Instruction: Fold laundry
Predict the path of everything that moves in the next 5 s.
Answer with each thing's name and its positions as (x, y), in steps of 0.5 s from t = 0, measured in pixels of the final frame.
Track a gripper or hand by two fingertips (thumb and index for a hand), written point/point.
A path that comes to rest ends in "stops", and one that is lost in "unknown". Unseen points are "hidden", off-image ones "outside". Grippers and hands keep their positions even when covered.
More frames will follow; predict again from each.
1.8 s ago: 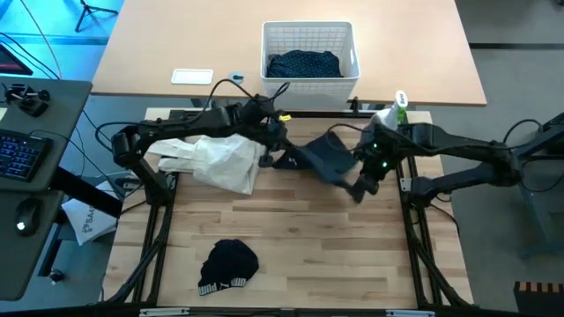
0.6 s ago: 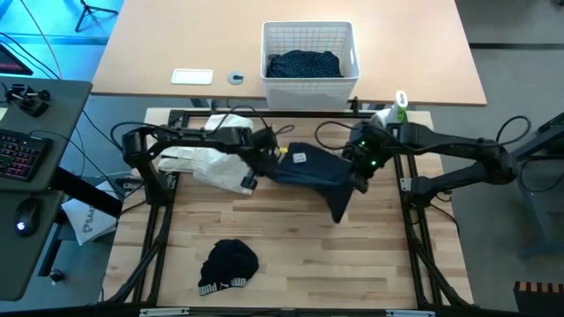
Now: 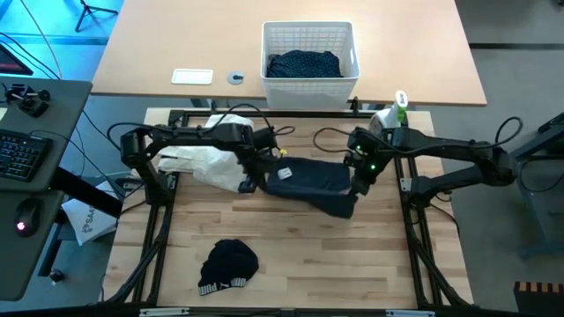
dark blue shorts: (310, 183) (317, 171) (312, 173) (309, 173) (311, 165) (312, 169) (308, 172) (307, 168) (305, 171) stops
robot's left gripper: (264, 188)/(264, 188) (273, 156)/(273, 156) (266, 185)/(266, 185) (266, 164)/(266, 164) (269, 161)/(269, 161) (271, 177)/(271, 177) (271, 163)/(271, 163) (263, 168)/(263, 168) (265, 165)/(265, 166) (243, 162)/(248, 166) (283, 169)/(285, 173)
robot's right gripper: (350, 195)/(350, 195) (349, 158)/(349, 158) (347, 187)/(347, 187) (343, 159)/(343, 159) (339, 155)/(339, 155) (345, 180)/(345, 180) (343, 144)/(343, 144) (333, 141)/(333, 141) (335, 150)/(339, 146) (326, 168)/(329, 164) (346, 189)/(347, 189)

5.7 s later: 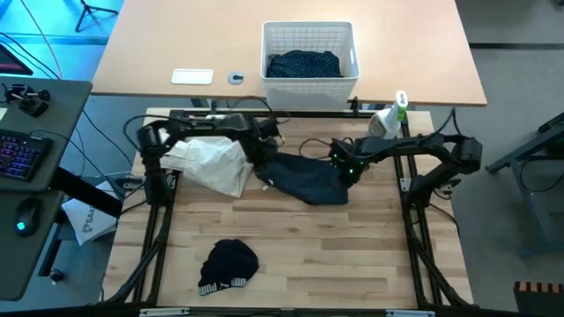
dark blue shorts: (303, 178) (304, 182) (304, 185) (304, 187) (304, 187) (307, 191) (311, 199) (313, 201) (313, 201) (315, 195) (318, 184)
robot's left gripper: (262, 170)/(264, 174) (280, 170)/(282, 173) (277, 165)/(277, 166) (268, 160)/(268, 161) (271, 150)/(278, 156) (269, 163)/(274, 170) (282, 173)/(282, 174) (292, 169)/(292, 170) (285, 165)/(285, 168) (270, 169)/(274, 176) (287, 164)/(293, 169)
robot's right gripper: (341, 188)/(341, 188) (322, 172)/(322, 172) (338, 204)/(338, 204) (324, 160)/(324, 159) (319, 161)/(323, 159) (318, 164)/(322, 161) (312, 166)/(317, 159) (299, 176)/(302, 168) (303, 171)/(303, 170) (307, 167)/(307, 167) (307, 158)/(312, 155)

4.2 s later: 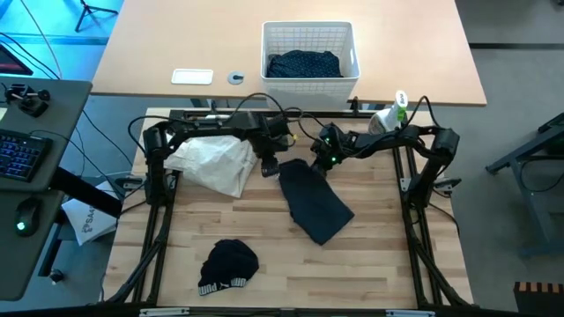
dark blue shorts: (314, 202) (316, 190) (319, 181) (315, 192) (310, 207) (310, 208) (311, 205) (311, 200) (310, 192) (310, 184) (311, 181)
robot's left gripper: (273, 161)/(274, 167) (277, 173)/(283, 178) (288, 160)/(294, 165) (282, 160)/(288, 166) (303, 157)/(305, 166) (302, 172)/(304, 180) (308, 167)/(308, 170) (307, 167)/(307, 169) (281, 128)/(283, 136) (260, 119)/(263, 128) (280, 144)/(282, 152)
robot's right gripper: (306, 172)/(306, 172) (306, 165)/(307, 164) (309, 153)/(317, 149) (315, 187)/(321, 185) (322, 170)/(329, 166) (318, 174)/(321, 168) (313, 170)/(317, 159) (305, 174)/(306, 167) (310, 128)/(310, 127) (308, 168)/(308, 168) (308, 166)/(308, 166)

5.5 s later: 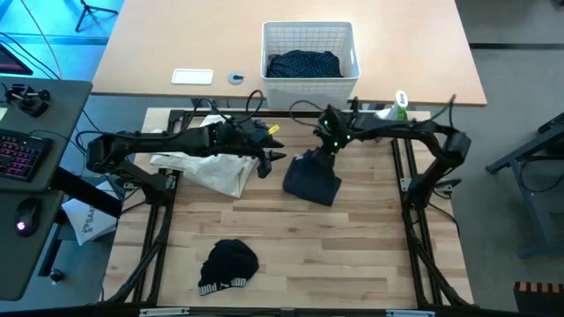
dark blue shorts: (312, 179) (312, 180) (311, 178) (308, 170) (311, 90) (312, 61) (313, 62) stops
human hand: outside outside outside outside outside (354, 236)/(361, 224) (357, 247)/(366, 233) (341, 239)/(353, 227) (340, 237)/(351, 225) (363, 281)/(375, 266) outside
robot's left gripper: (284, 147)/(286, 155) (279, 152)/(281, 160) (277, 156)/(278, 163) (282, 144)/(284, 152) (266, 95)/(270, 104) (250, 71)/(258, 79) (247, 78)/(254, 84) (246, 79)/(254, 85) (250, 98)/(257, 103) (249, 133)/(254, 139) (231, 212)/(235, 218)
robot's right gripper: (313, 159)/(318, 153) (311, 187)/(311, 175) (313, 197)/(314, 186) (314, 186)/(314, 185) (310, 101)/(310, 101) (319, 33)/(320, 33) (315, 68)/(318, 60) (314, 48)/(319, 44) (315, 57)/(316, 57) (320, 47)/(326, 42) (309, 133)/(306, 126)

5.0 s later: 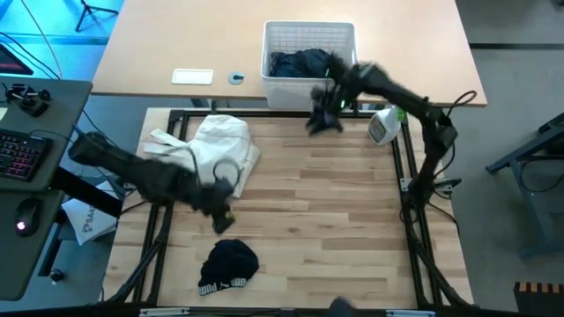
navy Puma boxer briefs: (228, 266) (228, 266) (252, 262) (260, 262) (261, 262) (261, 262) (261, 262) (261, 261) (299, 232) (307, 201) (305, 191)
robot's left gripper: (231, 212)/(235, 218) (242, 256)/(244, 263) (278, 244)/(278, 244) (285, 218)/(284, 221) (284, 249)/(280, 255) (303, 195)/(303, 195) (281, 239)/(277, 246) (284, 249)/(282, 256) (299, 223)/(299, 223) (278, 202)/(278, 205) (250, 196)/(252, 203)
robot's right gripper: (309, 133)/(306, 126) (328, 185)/(327, 181) (347, 189)/(346, 184) (347, 182)/(347, 178) (341, 185)/(342, 181) (342, 184)/(342, 182) (341, 179)/(342, 177) (343, 191)/(343, 188) (346, 199)/(345, 195) (345, 192)/(345, 188) (338, 184)/(340, 180)

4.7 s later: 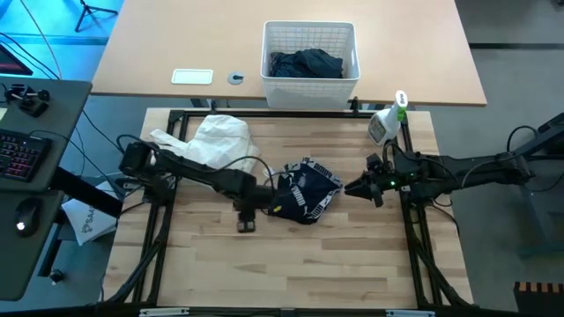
navy Puma boxer briefs: (305, 191) (305, 191) (305, 191) (305, 191) (308, 185) (329, 157) (330, 154) (326, 156) (322, 151) (312, 135) (314, 133)
robot's left gripper: (252, 210)/(252, 216) (264, 178)/(267, 185) (280, 157)/(286, 162) (287, 169)/(289, 170) (287, 138)/(287, 138) (283, 130)/(283, 131) (298, 151)/(303, 159) (302, 165)/(306, 170) (273, 125)/(273, 125) (259, 119)/(259, 119) (263, 119)/(263, 119)
robot's right gripper: (345, 193)/(345, 188) (334, 186)/(338, 184) (332, 195)/(340, 193) (333, 191)/(340, 192) (337, 174)/(337, 174) (335, 132)/(335, 132) (339, 117)/(339, 117) (336, 119)/(336, 119) (364, 107)/(364, 107) (359, 141)/(359, 141) (364, 118)/(364, 118)

